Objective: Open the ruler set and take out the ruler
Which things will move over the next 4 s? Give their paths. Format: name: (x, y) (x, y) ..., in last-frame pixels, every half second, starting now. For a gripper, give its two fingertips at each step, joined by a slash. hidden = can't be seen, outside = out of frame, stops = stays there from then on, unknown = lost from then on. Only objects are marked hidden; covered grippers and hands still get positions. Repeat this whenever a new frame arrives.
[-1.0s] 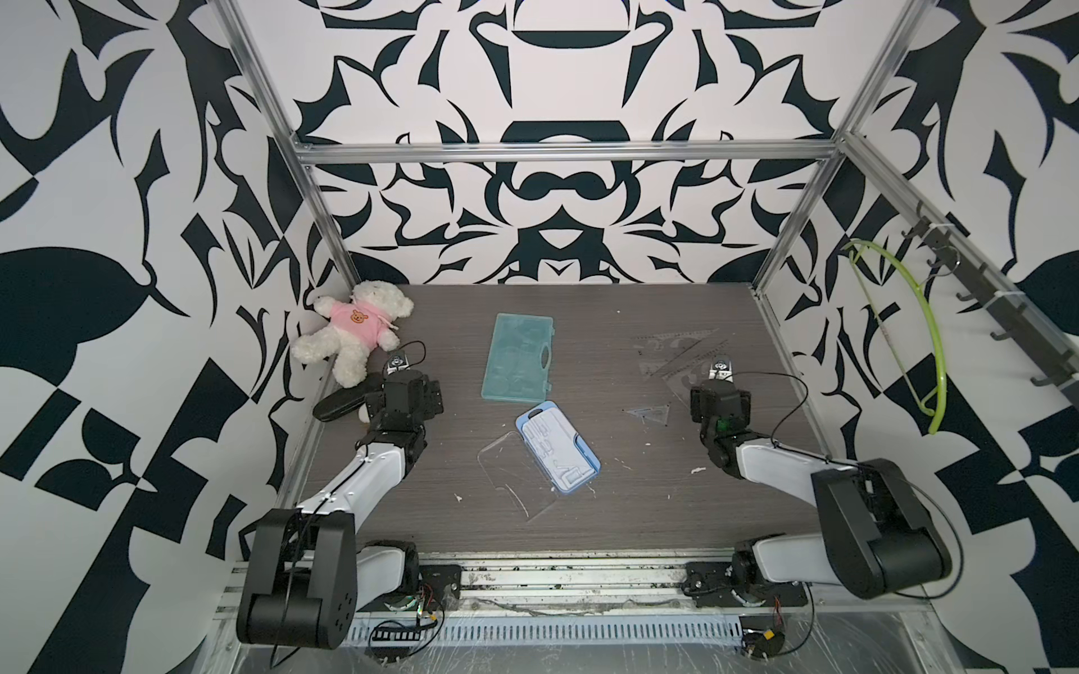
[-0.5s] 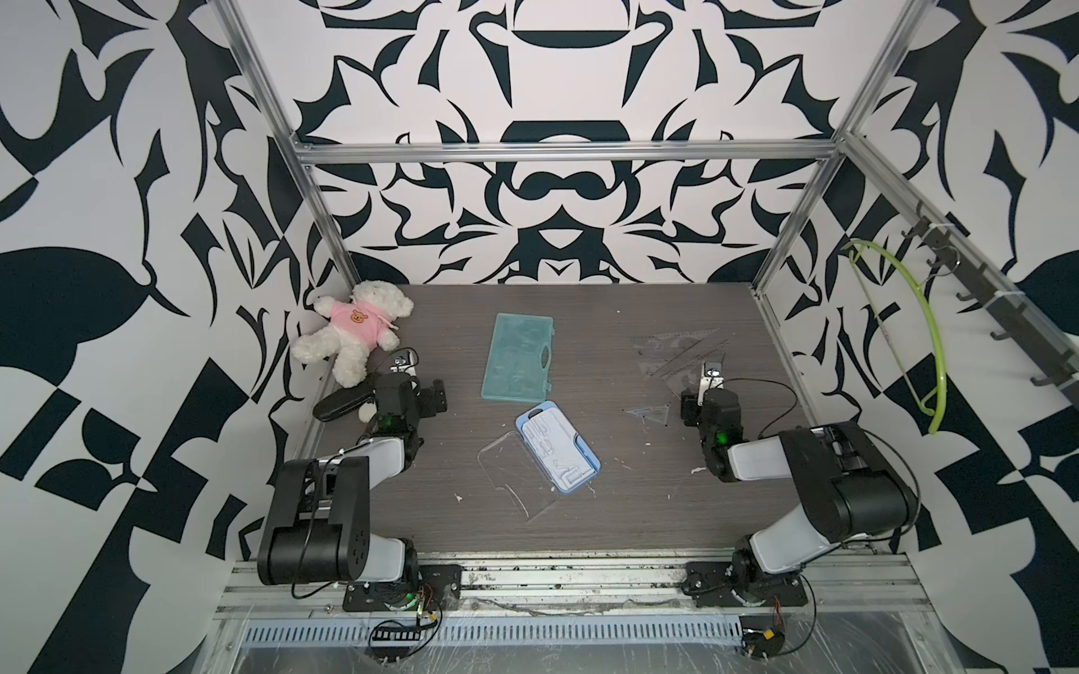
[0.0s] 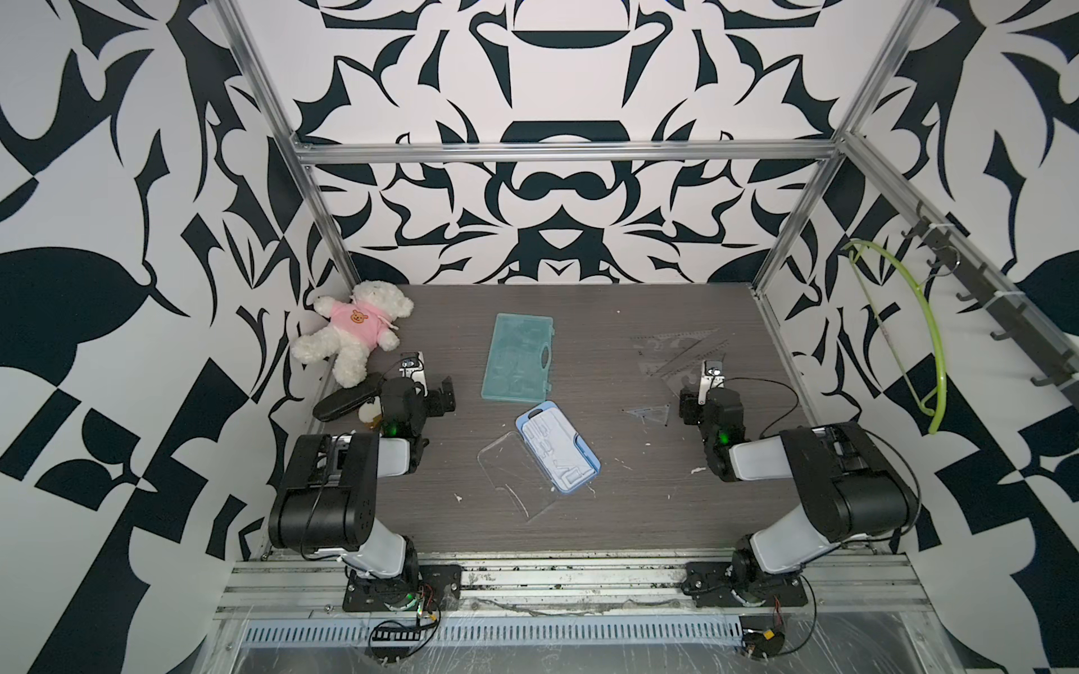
robot's right gripper: (687, 387)/(719, 389) (682, 386)/(723, 388) (676, 387)/(717, 387) (675, 387)/(716, 387) (700, 355)/(743, 367) (705, 404)/(751, 411) (682, 385)/(725, 384) (674, 393)/(715, 392) (675, 389)/(716, 388)

